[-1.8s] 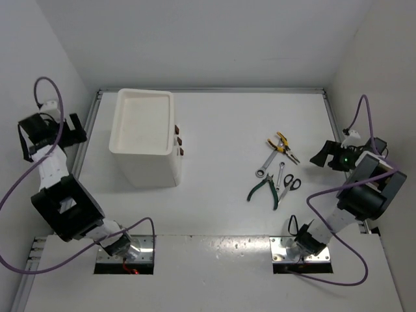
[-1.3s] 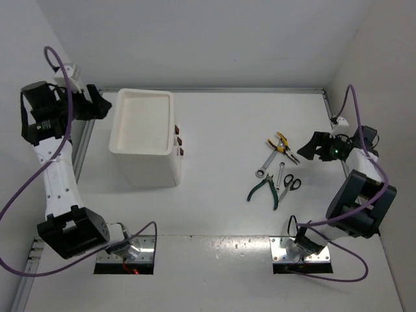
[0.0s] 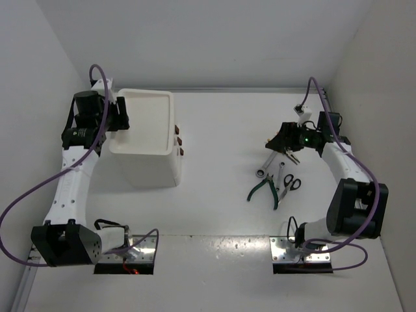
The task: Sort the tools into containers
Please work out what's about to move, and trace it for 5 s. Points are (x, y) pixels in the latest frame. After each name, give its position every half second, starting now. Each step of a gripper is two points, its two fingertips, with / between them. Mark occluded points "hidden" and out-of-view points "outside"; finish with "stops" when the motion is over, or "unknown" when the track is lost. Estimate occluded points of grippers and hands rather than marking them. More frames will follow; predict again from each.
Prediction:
white drawer with brown handle: (163, 153) (163, 153) (165, 154) (169, 156) (170, 157) (170, 157) (170, 157) (170, 157) (170, 157) (171, 157) (176, 157)
robot's left gripper: (110, 117)/(127, 117) (119, 121)/(123, 121) (121, 122)/(125, 122) (130, 122)/(134, 122) (128, 120)/(133, 120) stops
robot's right gripper: (266, 145)/(279, 143) (253, 145)/(263, 144) (216, 159)/(220, 164) (201, 149)/(202, 157) (195, 156)/(196, 163) (189, 153)/(191, 160) (189, 153)/(190, 163) (188, 162)/(192, 170) (188, 158)/(191, 165) (190, 160)/(190, 160) (203, 156)/(203, 156)

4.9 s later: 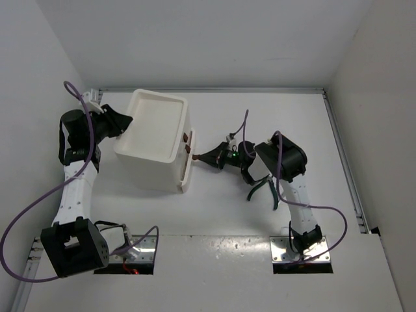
white drawer with brown handle: (174, 157) (190, 157) (197, 157) stops
yellow-handled pliers: hidden (283, 148) (283, 148) hidden (283, 148) (283, 148) (283, 148) (283, 148) (283, 148) (282, 146) (271, 133)
robot's left gripper: (126, 119)/(130, 118) (123, 119)/(127, 118) (121, 120)/(125, 118) (119, 120)/(124, 118) (109, 125)/(127, 119) (107, 127)/(126, 121) (106, 128)/(125, 122) (107, 127)/(125, 122) (107, 125)/(126, 119) stops
robot's right gripper: (200, 157)/(200, 157) (218, 157)/(218, 157) (227, 155)/(228, 158) (240, 143)/(244, 148) (263, 164)/(269, 163) (277, 176)/(283, 174) (282, 177)/(287, 175) (287, 141)/(293, 139) (283, 140)/(289, 137) (283, 145)/(287, 143) (281, 138)/(281, 137)

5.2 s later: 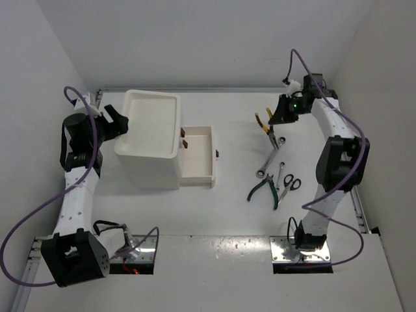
white drawer with brown handle: (196, 156) (196, 156) (196, 156) (196, 156) (196, 156) (196, 156) (195, 157) (188, 157) (172, 156) (167, 156) (167, 156)
yellow-handled pliers: (268, 128) (214, 127) (202, 137) (198, 148) (196, 151) (196, 152) (196, 152) (191, 153) hidden hidden hidden
robot's left gripper: (106, 124)/(125, 118) (106, 124)/(125, 118) (106, 124)/(125, 117) (106, 124)/(124, 117) (110, 122)/(124, 118) (117, 124)/(128, 123) (122, 124)/(126, 124) stops
robot's right gripper: (270, 123)/(271, 123) (217, 124)/(217, 125) (206, 132)/(206, 132) (197, 145)/(205, 148) (207, 128)/(216, 129) (232, 141)/(238, 141) (225, 162)/(226, 162) (208, 161)/(209, 162) (190, 159)/(192, 160) (191, 157)/(194, 160) (197, 140)/(197, 147)

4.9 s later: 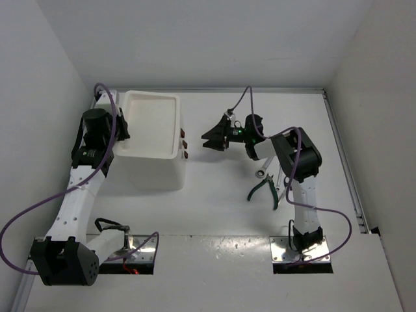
white drawer with brown handle: (163, 145) (163, 145) (163, 145) (163, 145) (163, 145) (163, 145) (166, 145) (183, 145) (197, 146) stops
robot's left gripper: (124, 124)/(127, 124) (124, 124)/(127, 124) (124, 124)/(128, 124) (124, 124)/(128, 124) (124, 124)/(128, 124) (124, 124)/(128, 124) (124, 124)/(128, 124) (123, 123)/(127, 123) (124, 123)/(128, 123) (118, 123)/(136, 122) (116, 124)/(137, 122)
robot's right gripper: (202, 138)/(203, 145) (189, 144)/(189, 153) (185, 141)/(185, 149) (185, 141)/(185, 150) (187, 136)/(187, 145) (184, 140)/(184, 148) (184, 144)/(184, 144) (208, 144)/(208, 144) (226, 146)/(225, 152) (244, 127)/(245, 130) (264, 183)/(268, 183)

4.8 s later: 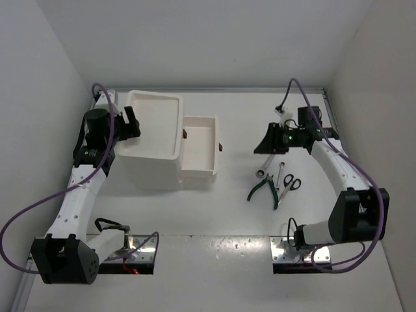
green-handled cutters: (265, 190) (265, 190) (265, 190) (265, 189) (262, 175) (247, 147) (216, 135) (202, 132) (197, 135) (193, 140) (192, 143)
robot's left gripper: (116, 124)/(137, 122) (115, 125)/(137, 122) (115, 125)/(136, 122) (115, 124)/(136, 121) (115, 124)/(136, 121) (124, 121)/(129, 120) stops
robot's right gripper: (255, 151)/(259, 152) (268, 190)/(273, 191) (275, 193)/(282, 194) (275, 198)/(277, 198) (271, 190)/(273, 191) (257, 144)/(258, 144) (223, 133)/(224, 132) (217, 135)/(218, 134) (205, 133)/(207, 132) (203, 144)/(205, 143) (199, 145)/(207, 141)

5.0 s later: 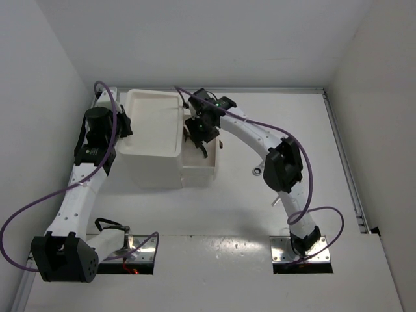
white drawer cabinet: (153, 138) (153, 138) (153, 138) (150, 136) (146, 134) (147, 131) (148, 130) (152, 129) (158, 130) (166, 134) (170, 132)
white drawer with brown handle: (168, 155) (168, 155) (168, 155) (164, 153) (160, 150) (160, 147) (161, 146) (167, 146) (173, 147) (180, 150) (184, 149)
white drawer with brown handle: (198, 144) (198, 144) (198, 144) (192, 142) (186, 140) (185, 139) (185, 138) (180, 137) (172, 137) (177, 140) (181, 139)
green-handled cutters: (192, 143) (192, 143) (192, 143) (185, 141) (180, 139) (179, 138) (179, 137) (177, 135) hidden hidden hidden
robot's left gripper: (125, 121)/(129, 120) (125, 120)/(129, 120) (126, 120)/(129, 120) (125, 119)/(128, 119) (119, 118)/(122, 118) (123, 113)/(126, 113) (126, 110)/(129, 110) (137, 108)/(140, 109) (139, 108)/(142, 109) (144, 113)/(148, 113) (146, 115)/(150, 114)
robot's right gripper: (199, 145)/(207, 141) (235, 113)/(240, 112) (230, 153)/(237, 154) (215, 151)/(221, 152) (204, 149)/(209, 148) (204, 150)/(207, 145) (206, 149)/(207, 143) (195, 142)/(193, 134) (192, 144)/(192, 136) (207, 122)/(210, 116) (213, 127)/(216, 130)

